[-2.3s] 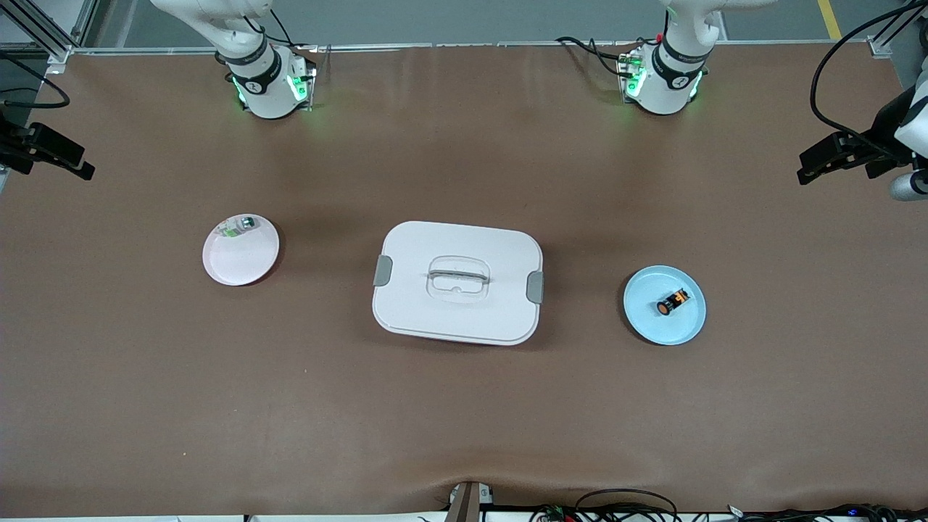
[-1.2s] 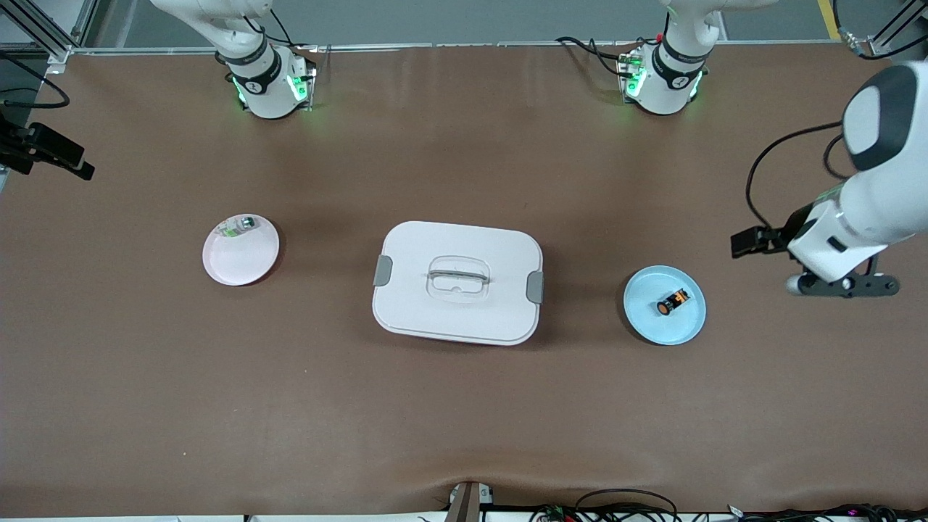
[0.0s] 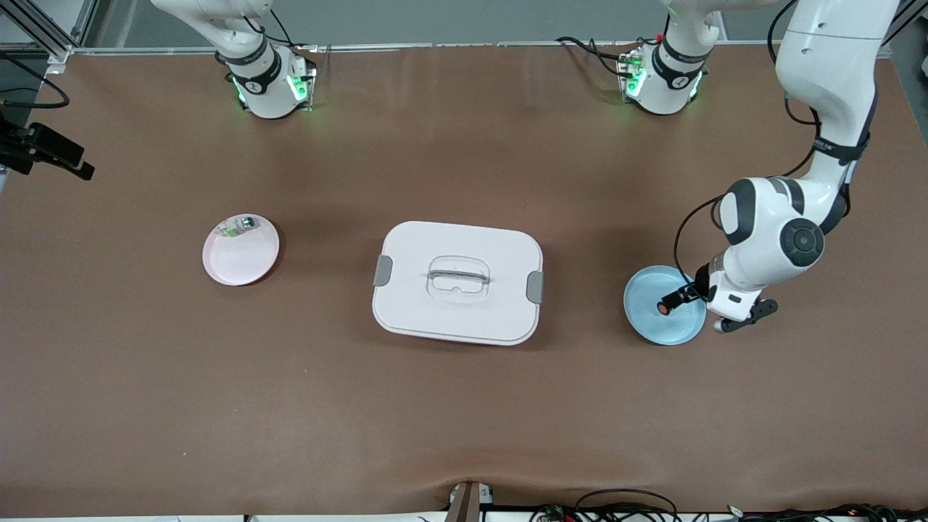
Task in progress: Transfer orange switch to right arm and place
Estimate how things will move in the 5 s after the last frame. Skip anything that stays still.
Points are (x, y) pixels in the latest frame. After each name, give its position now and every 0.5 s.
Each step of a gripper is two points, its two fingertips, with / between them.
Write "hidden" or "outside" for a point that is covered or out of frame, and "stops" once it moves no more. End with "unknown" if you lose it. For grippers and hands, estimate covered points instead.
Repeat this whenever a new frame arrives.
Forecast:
orange and black switch: (673, 302) (673, 302) (673, 302) (673, 302) (673, 302) (661, 281) (622, 244) (569, 233) (521, 234) (482, 229) (444, 222)
robot's left gripper: (667, 304)/(699, 289) (661, 310)/(693, 296) (660, 310)/(691, 296) (659, 310)/(689, 297) (660, 317)/(684, 306) (654, 296)/(682, 286) (603, 253)/(635, 244) (547, 239)/(574, 224) (501, 252)/(525, 231) (467, 253)/(490, 231) (427, 239)/(449, 216)
robot's right gripper: (32, 168)/(90, 173) (32, 168)/(90, 173) (32, 168)/(90, 173) (32, 168)/(90, 173) (32, 168)/(90, 173) (33, 168)/(90, 173) (40, 169)/(97, 173) (75, 172)/(135, 171) (145, 164)/(204, 158) (249, 175)/(297, 168) (295, 180)/(332, 172)

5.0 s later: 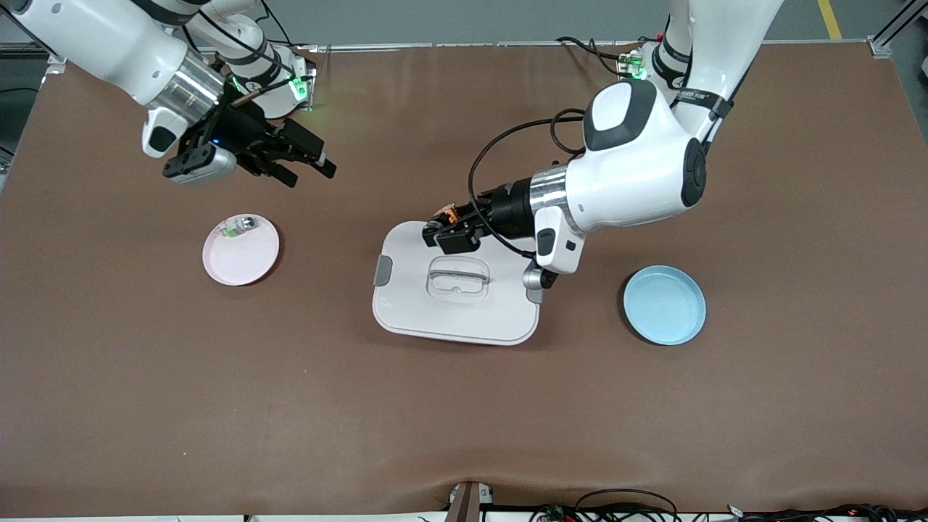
orange and black switch: (442, 222) (410, 206) (396, 201) (393, 200) (391, 199) (389, 199) (387, 200) (377, 210) (355, 220) (281, 231) (207, 243)
robot's left gripper: (426, 239)/(447, 216) (394, 228)/(414, 203) (381, 219)/(401, 194) (378, 217)/(399, 192) (375, 215)/(396, 190) (374, 218)/(394, 193) (373, 220)/(393, 194) (376, 227)/(402, 193) (447, 272)/(470, 237) (531, 286)/(567, 259) (658, 262)/(711, 250)
robot's right gripper: (298, 181)/(334, 172) (353, 179)/(385, 166) (361, 190)/(393, 182) (370, 195)/(402, 190) (382, 193)/(415, 187) (385, 197)/(413, 193) (395, 199)/(410, 196) (395, 204)/(410, 202) (360, 206)/(378, 202) (259, 218)/(276, 205) (173, 242)/(187, 226)

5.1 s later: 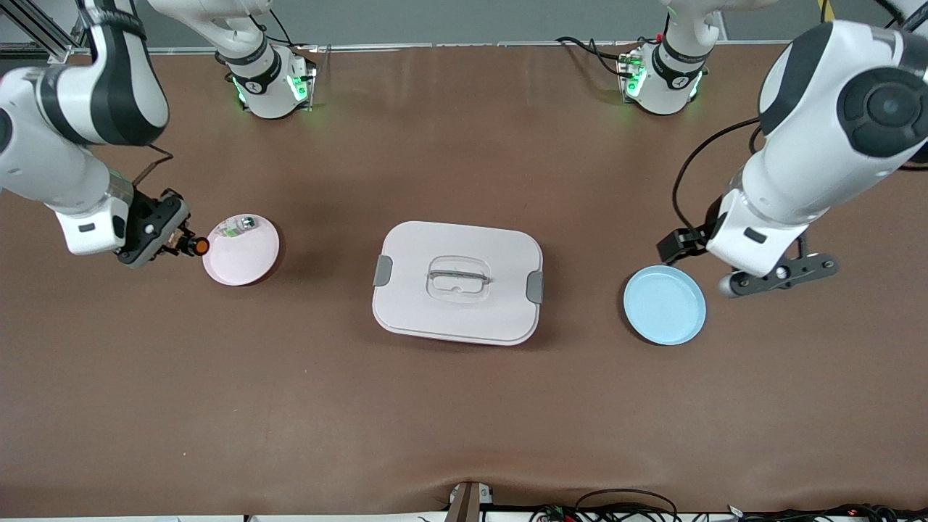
orange and black switch: (193, 245) (200, 262) (213, 262) (227, 256) (231, 255) (235, 254) (239, 253) stops
robot's left gripper: (670, 259)/(725, 247) (732, 251)/(789, 231) (731, 239)/(788, 220) (774, 209)/(833, 196) (777, 200)/(837, 195) stops
robot's right gripper: (174, 250)/(188, 233) (183, 273)/(193, 257) (197, 270)/(205, 254) (213, 265)/(220, 249) (218, 265)/(224, 249) (221, 262)/(227, 246) (225, 260)/(232, 245) (227, 258)/(235, 244) (226, 262)/(237, 240) (222, 269)/(237, 236) (216, 272)/(232, 238)

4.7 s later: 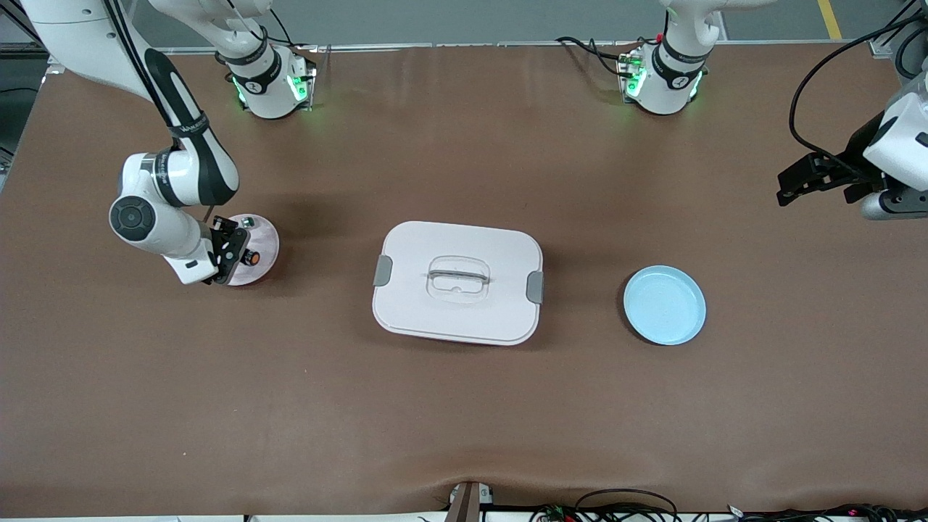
robot's right gripper: (218, 271)/(234, 238) (213, 271)/(233, 239) (208, 264)/(237, 239) (194, 255)/(233, 243) (166, 253)/(209, 243) (146, 250)/(192, 242) (110, 240)/(162, 231) (92, 221)/(146, 215) (67, 193)/(125, 191) (56, 171)/(115, 170) (54, 167)/(112, 166)

